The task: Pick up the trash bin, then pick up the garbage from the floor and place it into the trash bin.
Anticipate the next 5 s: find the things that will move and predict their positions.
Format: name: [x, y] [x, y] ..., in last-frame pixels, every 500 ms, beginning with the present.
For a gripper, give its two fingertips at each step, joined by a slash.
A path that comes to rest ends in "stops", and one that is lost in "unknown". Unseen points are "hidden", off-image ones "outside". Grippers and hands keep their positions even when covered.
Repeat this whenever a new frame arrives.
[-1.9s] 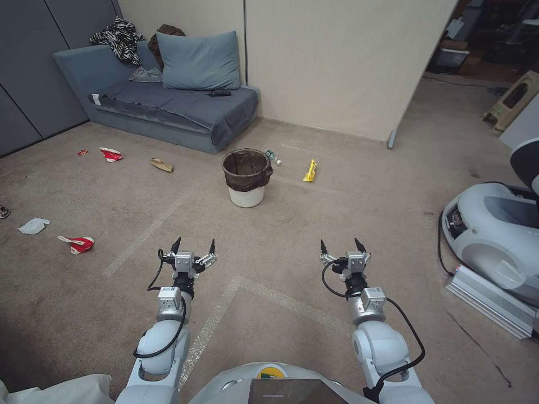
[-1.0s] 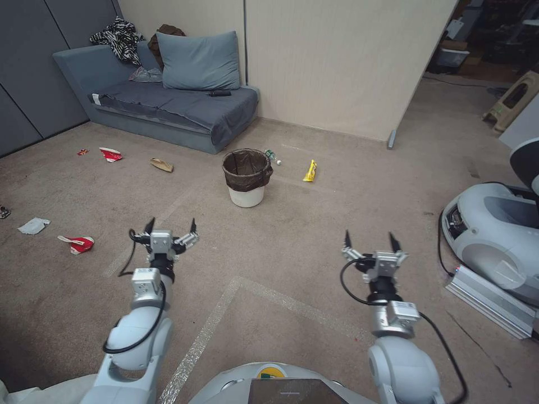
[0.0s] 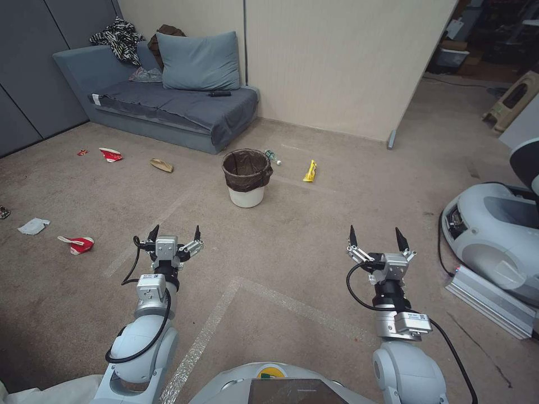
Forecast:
white trash bin with dark liner: [248, 177] [246, 185] [243, 210] [240, 252] [240, 255] [240, 258] stops
yellow snack wrapper: [311, 172] [312, 178] [318, 198] [326, 230] [327, 232] stops
plastic bottle with green label: [273, 157] [273, 162] [273, 178] [275, 204] [275, 205] stops
robot's left gripper: [160, 224]/[199, 224] [160, 224]/[199, 225] [161, 224]/[200, 225] [161, 225]/[200, 226] [166, 229]/[204, 229] [198, 258]/[231, 255] [205, 257]/[233, 251] [199, 257]/[228, 251] [196, 255]/[225, 249] [194, 258]/[223, 252] [198, 259]/[219, 253]
robot's right gripper: [395, 229]/[352, 227] [394, 229]/[351, 227] [391, 230]/[349, 228] [390, 230]/[349, 228] [390, 228]/[348, 228] [387, 228]/[345, 229] [385, 230]/[343, 232] [382, 233]/[341, 235] stops

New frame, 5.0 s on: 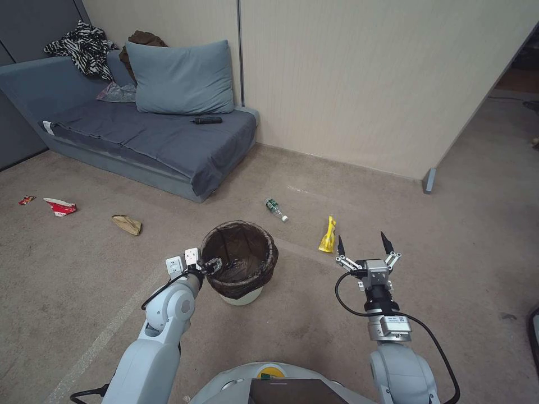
white trash bin with dark liner: [240, 261] [243, 262] [242, 263] [242, 263] [243, 256] [243, 251] stops
yellow snack wrapper: [328, 236] [328, 236] [328, 236] [328, 236] [328, 236] [329, 237] [331, 244] [336, 262] [342, 282] stops
plastic bottle with green label: [275, 209] [276, 210] [276, 210] [276, 210] [276, 210] [276, 210] [277, 214] [278, 228] [279, 245] stops
robot's left gripper: [198, 259]/[219, 253] [212, 261]/[217, 259] [214, 263]/[215, 262] [208, 264]/[210, 264] [205, 247]/[206, 247] [202, 240]/[204, 239] stops
robot's right gripper: [379, 233]/[339, 236] [379, 233]/[339, 236] [378, 233]/[338, 237] [384, 228]/[343, 229] [385, 229]/[344, 228] [386, 230]/[345, 229] [385, 230]/[344, 229] [384, 230]/[344, 229] [383, 228]/[342, 228] [382, 234]/[343, 232] [367, 255]/[335, 250]

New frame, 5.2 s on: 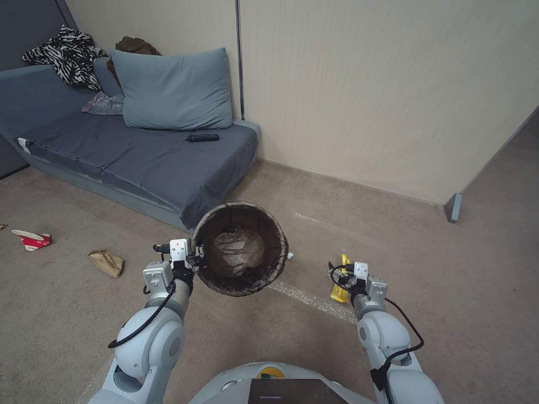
white trash bin with dark liner: [241, 248] [240, 248] [239, 249] [238, 250] [238, 250] [237, 249] [238, 250] [243, 253] [249, 257] [253, 258] [254, 256]
yellow snack wrapper: [341, 281] [341, 281] [341, 281] [341, 280] [342, 279] [343, 277] [337, 270] [302, 246] [267, 221] [250, 225] [247, 242]
robot's left gripper: [201, 236]/[203, 236] [201, 237]/[202, 237] [201, 237]/[202, 237] [200, 237]/[201, 237] [198, 237]/[199, 237] [197, 237]/[198, 236] [199, 239]/[200, 238] [208, 245]/[210, 245] [214, 248]/[215, 247] stops
robot's right gripper: [358, 266]/[329, 261] [354, 276]/[327, 271] [354, 279]/[328, 274] [349, 279]/[328, 274] [343, 280]/[336, 279] [339, 279]/[339, 279] [342, 265]/[342, 265] [325, 210]/[325, 210] [265, 214]/[265, 214] [247, 237]/[247, 237] [245, 250]/[245, 251]

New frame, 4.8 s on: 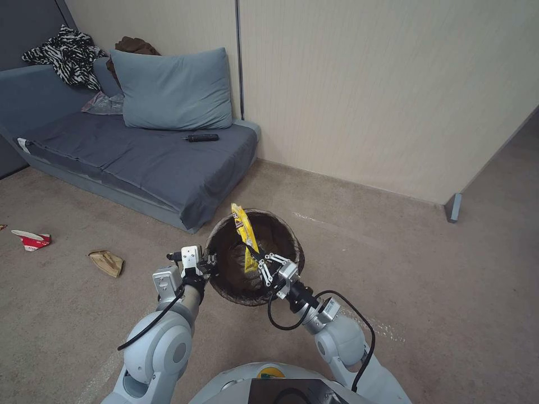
white trash bin with dark liner: [255, 257] [253, 256] [251, 255] [247, 253] [239, 250] [236, 249] stops
yellow snack wrapper: [247, 238] [246, 248] [246, 257] [242, 261] [233, 256] [229, 254] stops
plastic bottle with green label: hidden hidden hidden hidden [279, 243] [279, 243] [279, 243] [279, 243] [285, 244] [298, 246] [307, 249]
robot's left gripper: [216, 247]/[217, 246] [215, 245]/[216, 245] [215, 245]/[216, 244] [211, 244]/[213, 244] [202, 240]/[203, 240] [195, 237]/[196, 237] stops
robot's right gripper: [246, 247]/[246, 247] [250, 247]/[240, 257] [259, 241]/[235, 266] [317, 195]/[278, 213] [369, 199]/[327, 203] [373, 221]/[334, 219] [370, 219]/[333, 217] stops

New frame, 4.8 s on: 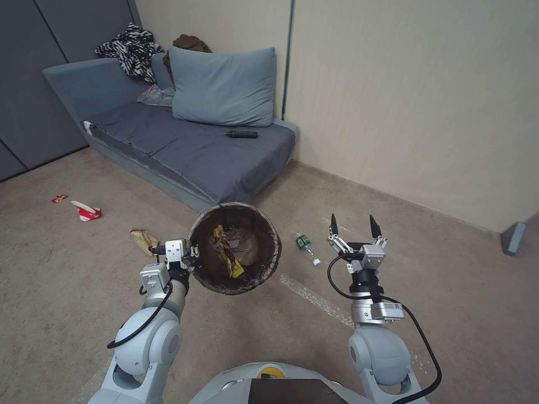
plastic bottle with green label: [307, 247] [308, 250] [310, 253] [312, 257] stops
robot's right gripper: [368, 217]/[333, 216] [368, 216]/[332, 215] [367, 216]/[332, 216] [365, 216]/[328, 216] [364, 215]/[326, 216] [345, 224]/[314, 226] [327, 241]/[302, 244] [319, 247]/[297, 254] [319, 252]/[298, 259] [321, 258]/[301, 265] [315, 261]/[307, 264]

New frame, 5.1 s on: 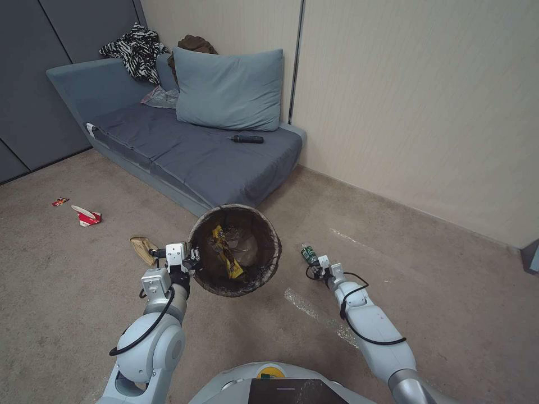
white trash bin with dark liner: [235, 250] [235, 249] [238, 252] [250, 257] [252, 258] [252, 257] [251, 256] [249, 256] [245, 255] [241, 255] [236, 252]
yellow snack wrapper: [227, 252] [227, 252] [231, 255] [243, 261] [247, 264] [246, 263] [246, 261] [245, 259] [241, 258] [237, 256] [232, 253]
plastic bottle with green label: [312, 260] [316, 254] [310, 205] [273, 193] [250, 217] [241, 236] [235, 260] [231, 273] [230, 274] [229, 275] [224, 271]
robot's left gripper: [196, 238]/[198, 238] [197, 238]/[198, 237] [201, 241]/[203, 240] [212, 246]/[214, 246] [214, 247]/[215, 246] [214, 247]/[215, 246] [213, 245]/[214, 245] [212, 245]/[214, 245] [211, 245]/[213, 245] [210, 246]/[211, 246] [195, 241]/[197, 241]
robot's right gripper: [315, 261]/[308, 263] [317, 254]/[311, 256] [310, 203]/[302, 205] [273, 193]/[264, 200] [262, 202]/[253, 208] [252, 215]/[244, 222] [255, 234]/[232, 256] [256, 237]/[230, 262] [263, 216]/[234, 243] [303, 180]/[265, 203] [375, 197]/[333, 199]

